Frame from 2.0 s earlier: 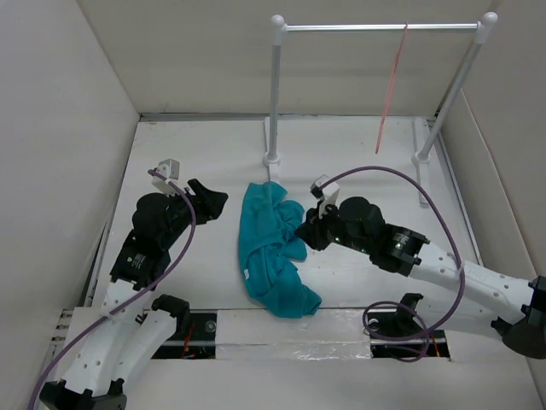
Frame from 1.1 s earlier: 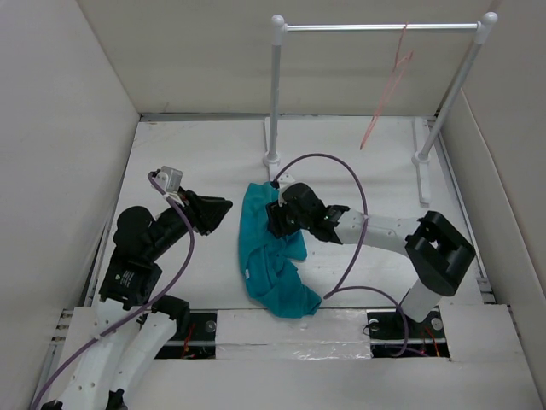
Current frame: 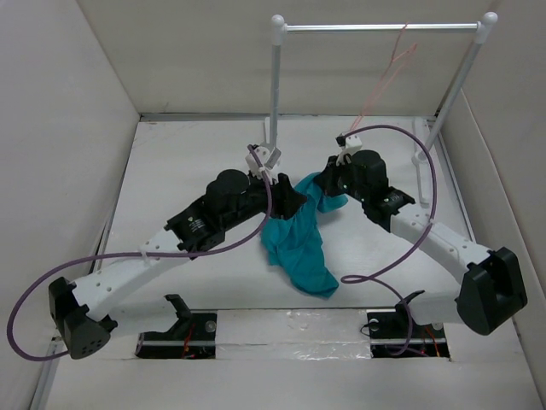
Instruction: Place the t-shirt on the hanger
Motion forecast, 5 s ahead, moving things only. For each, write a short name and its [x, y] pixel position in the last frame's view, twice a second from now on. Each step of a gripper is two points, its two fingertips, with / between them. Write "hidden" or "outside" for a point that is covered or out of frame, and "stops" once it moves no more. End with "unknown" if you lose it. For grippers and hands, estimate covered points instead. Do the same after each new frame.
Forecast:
pink wire hanger: [385, 84] [387, 88] [381, 84] [389, 88] [385, 84] [386, 85] [389, 89] [387, 89] [393, 90] [405, 85] [392, 114]
robot's left gripper: [291, 190]/[306, 197] [276, 208]/[287, 212] [276, 200]/[296, 210] [283, 197]/[288, 199] [283, 189]/[285, 190] [266, 205]/[268, 205] [277, 206]/[279, 206] [280, 208]/[282, 208] [283, 212]/[285, 212] [283, 211]/[285, 212] [271, 200]/[273, 200]
robot's right gripper: [313, 179]/[313, 179] [298, 192]/[298, 192] [298, 189]/[298, 189] [298, 190]/[298, 190] [284, 180]/[291, 177] [280, 168]/[282, 167] [375, 86]/[396, 88] [384, 80]/[404, 85] [396, 77]/[397, 77] [407, 70]/[407, 70] [399, 98]/[400, 98]

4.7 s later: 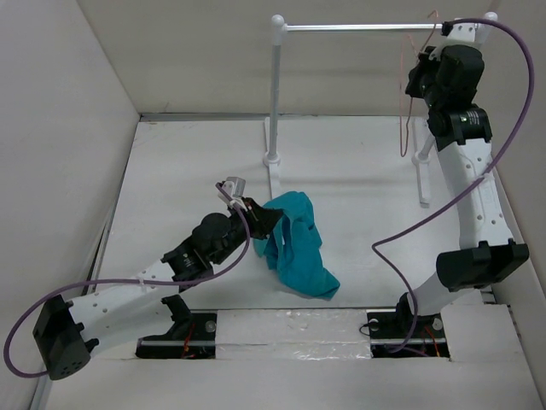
teal t-shirt: [297, 244] [294, 240] [292, 235] [288, 228] [288, 228] [282, 227] [273, 218] [256, 199] [242, 188] [246, 203] [247, 211]
pink wire hanger: [412, 86] [379, 131] [351, 178] [346, 222] [339, 224] [319, 220] [305, 208] [296, 192] [290, 189] [303, 188] [275, 194]
robot's left gripper: [279, 210]/[281, 210] [267, 190]/[269, 190] [263, 173]/[266, 173] [266, 160]/[268, 159] [266, 159]/[268, 159] [269, 164]/[271, 164] [264, 166]/[266, 166] [255, 146]/[258, 147] [252, 124]/[254, 125] [272, 150]/[274, 151] [277, 170]/[279, 170]
robot's right gripper: [412, 71]/[412, 71] [397, 105]/[397, 105] [353, 178]/[353, 178] [351, 219]/[351, 219] [341, 220]/[341, 220] [315, 214]/[315, 214] [294, 200]/[294, 200] [306, 195]/[306, 195] [288, 195]/[288, 195] [281, 183]/[281, 183] [277, 191]/[277, 191]

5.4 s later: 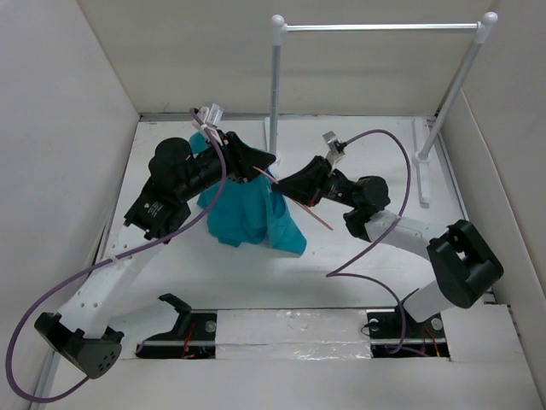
teal t-shirt: [247, 200] [246, 193] [246, 191] [246, 191] [246, 191] [247, 191] [246, 189] [246, 185] [249, 183] [255, 174] [247, 170]
pink wire hanger: [271, 179] [284, 170] [286, 168] [287, 167] [284, 169] [282, 170] [278, 170] [275, 165] [272, 162] [263, 155] [247, 149]
robot's left gripper: [268, 156]/[276, 158] [254, 144]/[277, 148] [228, 136]/[241, 135] [235, 168]/[255, 160] [240, 153]/[256, 142] [243, 142]/[255, 131] [254, 137]/[260, 131] [259, 140]/[264, 136] [268, 145]/[269, 144] [266, 149]/[267, 148] [248, 140]/[249, 139]
robot's right gripper: [273, 184]/[272, 184] [287, 171]/[287, 170] [286, 166]/[286, 166] [288, 166]/[288, 166] [286, 168]/[286, 168] [284, 171]/[284, 171] [278, 176]/[278, 176] [275, 169]/[275, 169] [269, 168]/[269, 167] [276, 178]/[278, 163] [311, 184]/[311, 184]

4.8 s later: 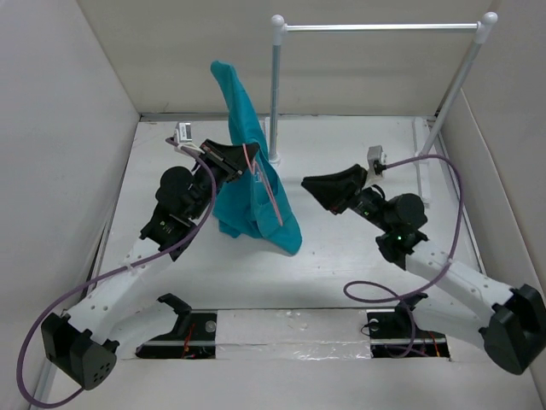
teal t-shirt: [251, 173] [241, 165] [236, 166] [230, 166] [225, 168] [224, 170] [230, 178] [236, 197] [243, 217] stops
pink wire hanger: [250, 151] [242, 147] [241, 146] [231, 151] [226, 154] [224, 154] [229, 158] [235, 174] [241, 190] [243, 192] [245, 192]
robot's left gripper: [256, 145]/[257, 143] [245, 139]/[246, 138] [241, 134]/[241, 132] [232, 133]/[231, 131] [220, 132]/[220, 130] [218, 121]/[219, 119] [214, 128]/[215, 126] [229, 144]/[230, 143] [240, 175]/[241, 174] [244, 183]/[244, 181] [246, 184]/[247, 183]
robot's right gripper: [301, 181]/[304, 177] [283, 241]/[291, 231] [251, 230]/[273, 217] [237, 230]/[264, 217] [260, 230]/[260, 230] [278, 251]/[278, 251] [310, 244]/[310, 244] [264, 263]/[266, 261] [279, 251]/[279, 251] [242, 211]/[248, 205] [246, 207]/[248, 205]

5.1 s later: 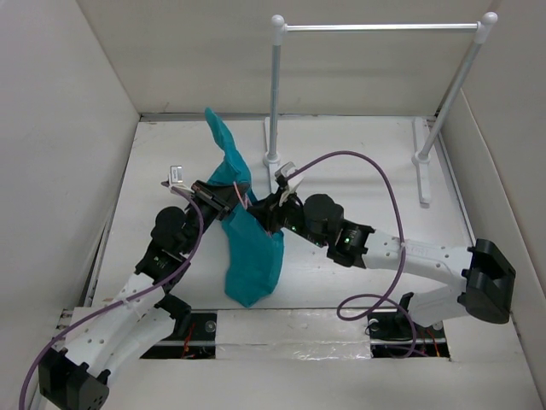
teal t-shirt: [245, 220] [248, 225] [252, 230] [252, 230] [254, 233] [255, 232] [257, 229] [260, 226] [291, 190] [312, 195] [350, 184]
pink wire hanger: [246, 192] [255, 195] [264, 198] [267, 200] [268, 203] [269, 204] [274, 210] [280, 214] [306, 150] [335, 148] [394, 122]
robot's left gripper: [246, 184]/[247, 183] [249, 184]/[250, 183] [238, 172]/[245, 165] [217, 143]/[230, 127] [222, 132]/[234, 113] [229, 127]/[232, 122] [221, 121]/[222, 119] [213, 108]/[214, 106] [206, 74]/[207, 72] [209, 127]/[222, 116] [199, 150]/[209, 148]
robot's right gripper: [248, 206]/[251, 203] [253, 206]/[253, 206] [265, 210]/[265, 210] [271, 210]/[271, 210] [270, 215]/[270, 215] [270, 216]/[270, 216] [272, 219]/[272, 219] [283, 227]/[283, 227] [320, 130]/[320, 130] [345, 139]/[345, 139] [396, 114]/[396, 114]

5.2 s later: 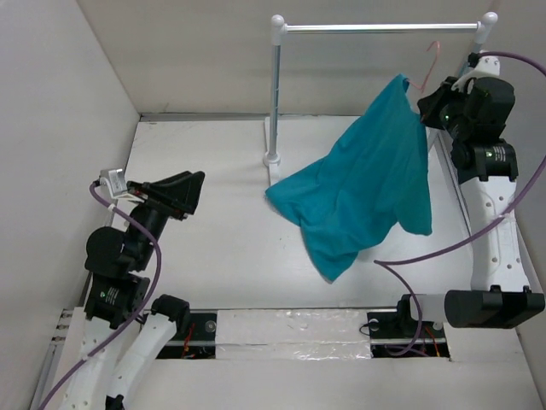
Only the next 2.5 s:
teal t-shirt: [364, 180] [398, 150] stops
pink wire hanger: [418, 111] [444, 73] [450, 74] [450, 85] stops
robot's left gripper: [191, 170]/[203, 170] [199, 193]/[214, 193] [200, 193]/[215, 193] [200, 192]/[216, 192] [196, 192]/[220, 191] [150, 169]/[178, 171]
robot's right gripper: [419, 100]/[419, 100] [443, 64]/[443, 64] [452, 63]/[452, 63] [447, 76]/[454, 79] [449, 69]/[477, 79] [431, 173]/[471, 148]

